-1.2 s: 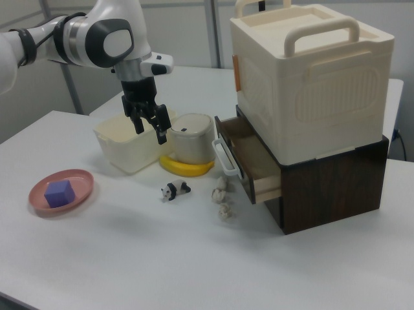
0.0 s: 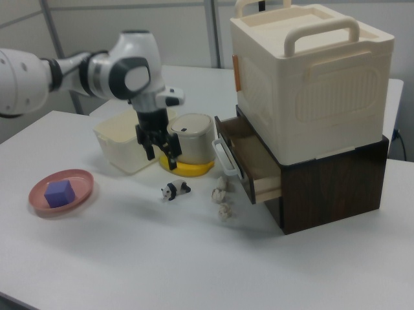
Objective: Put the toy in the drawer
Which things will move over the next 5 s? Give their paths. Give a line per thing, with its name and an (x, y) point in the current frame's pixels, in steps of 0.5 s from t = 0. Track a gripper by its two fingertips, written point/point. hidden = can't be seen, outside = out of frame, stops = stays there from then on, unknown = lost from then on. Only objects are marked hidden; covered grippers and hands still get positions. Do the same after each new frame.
black and white panda toy: (175, 190) (175, 190) (176, 187) (182, 172) (210, 137) (230, 123) (240, 135) (250, 147) stops
black robot gripper: (151, 159)/(173, 169) (157, 175)/(173, 184) (163, 185)/(173, 193) (172, 173)/(179, 180) (201, 139)/(208, 146) (208, 122)/(219, 130) (190, 128)/(207, 136) (171, 133)/(195, 142) (155, 131)/(182, 138) (141, 127)/(169, 132) (126, 123)/(157, 125)

